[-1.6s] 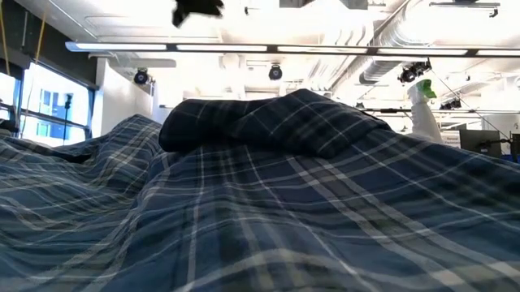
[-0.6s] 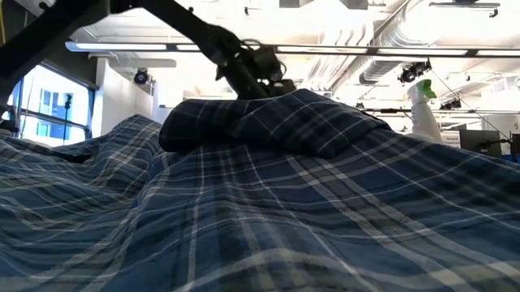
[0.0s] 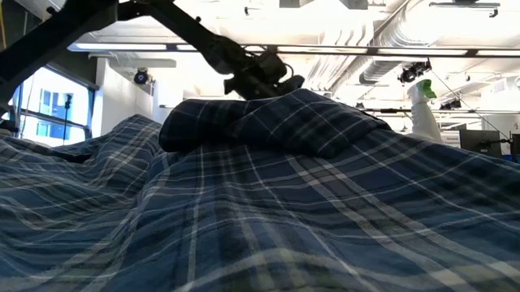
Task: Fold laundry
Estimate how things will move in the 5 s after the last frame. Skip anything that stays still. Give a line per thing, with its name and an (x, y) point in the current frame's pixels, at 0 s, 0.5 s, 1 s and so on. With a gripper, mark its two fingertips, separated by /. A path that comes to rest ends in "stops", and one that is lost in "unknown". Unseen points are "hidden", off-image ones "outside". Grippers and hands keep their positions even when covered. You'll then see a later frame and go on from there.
blue plaid shirt: (260, 203) (263, 203) (264, 203) (264, 204) (267, 201) (278, 193) (280, 193) (267, 205) (264, 208) (263, 209) (261, 210)
robot's left gripper: (308, 135)/(308, 134) (279, 66)/(279, 66) (270, 72)/(270, 72) (275, 70)/(275, 70) (276, 64)/(276, 64) (245, 89)/(245, 89) (247, 112)/(247, 112) (239, 114)/(239, 114) (230, 109)/(230, 109) (204, 122)/(206, 123) (236, 116)/(239, 112)
robot's right gripper: outside outside (517, 22)/outside outside outside outside outside outside outside outside (476, 38)/(510, 72)

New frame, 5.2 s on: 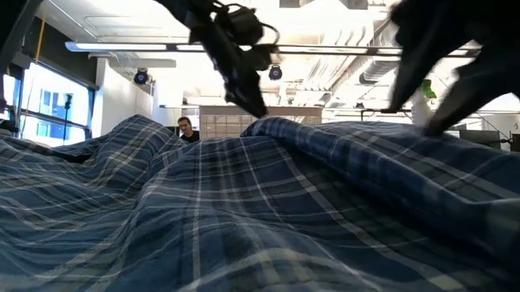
blue plaid shirt: (260, 211) (260, 211) (260, 211) (260, 211) (261, 210) (267, 207) stops
robot's left gripper: (262, 120)/(265, 118) (245, 169)/(248, 171) (249, 94)/(250, 91) (221, 68)/(219, 63) (178, 43)/(178, 36) (148, 33)/(154, 23) (147, 54)/(157, 45) (151, 45)/(161, 34) (141, 36)/(152, 24) (149, 38)/(159, 27) (100, 30)/(109, 19)
robot's right gripper: (395, 117)/(424, 138) outside outside (304, 37)/(316, 78) (322, 137)/(332, 146) (456, 132)/(450, 146) (324, 89)/(330, 100) (303, 155)/(319, 161) (301, 167)/(302, 167) (306, 87)/(306, 87) (327, 137)/(328, 137)

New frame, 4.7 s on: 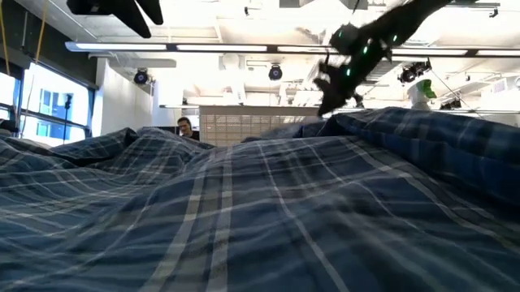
robot's left gripper: (150, 38)/(160, 27) (49, 15)/(60, 6) outside outside (23, 78)/(25, 78) (54, 16)/(57, 13) outside outside (80, 29)/(80, 29) outside outside
robot's right gripper: (318, 117)/(318, 117) (330, 124)/(335, 123) (312, 75)/(318, 82) (316, 89)/(319, 97) (323, 50)/(324, 63) (320, 23)/(324, 37) (314, 28)/(318, 43) (313, 29)/(318, 44) (311, 27)/(317, 42) (310, 25)/(316, 40) (296, 41)/(299, 62)

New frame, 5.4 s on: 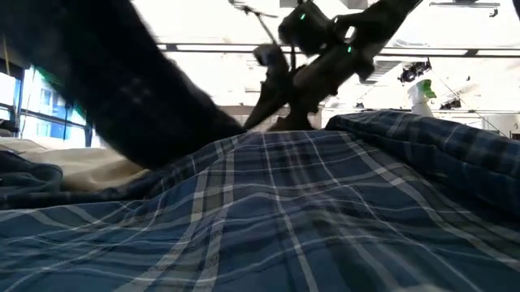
blue plaid shirt: (248, 191) (260, 197) (256, 195) (254, 194) (253, 193) (258, 195) (267, 203) (267, 205) (266, 206) stops
robot's right gripper: (246, 134)/(254, 146) (209, 149)/(217, 158) (198, 101)/(204, 111) (185, 116)/(185, 116) (267, 39)/(267, 39) (228, 114)/(233, 121) (181, 112)/(187, 122) (225, 46)/(221, 67) outside/(150, 5) (215, 92)/(218, 100) (283, 43)/(283, 51)

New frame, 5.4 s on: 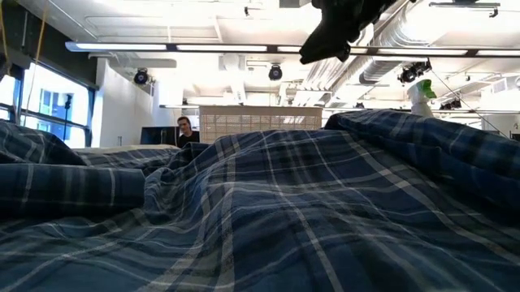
dark navy garment: hidden hidden hidden hidden hidden hidden hidden (32, 93) (110, 54) (62, 38) (53, 77)
robot's right gripper: (302, 55)/(302, 62) (291, 46)/(293, 54) (284, 37)/(287, 46) (282, 32)/(285, 41) (275, 39)/(278, 48) (273, 38)/(275, 48) (273, 38)/(275, 49) (271, 36)/(274, 48) outside outside outside

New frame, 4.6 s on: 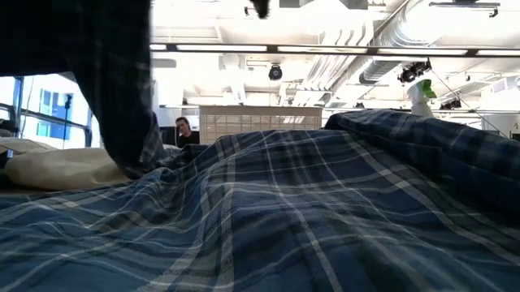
blue plaid shirt: (265, 201) (265, 201) (265, 201) (269, 203) (276, 207) (278, 204) (278, 201) (279, 200) (271, 201) (264, 198) (262, 191)
dark navy garment: (45, 36) (55, 87) (67, 129) (87, 151) (97, 152) (97, 166) stops
robot's left gripper: outside outside outside outside (149, 9)/outside (154, 54)/(165, 46) (183, 91)/(196, 83) (204, 157)/(217, 151) (227, 129)/(228, 128) (204, 98)/(204, 98) (209, 119)/(209, 119)

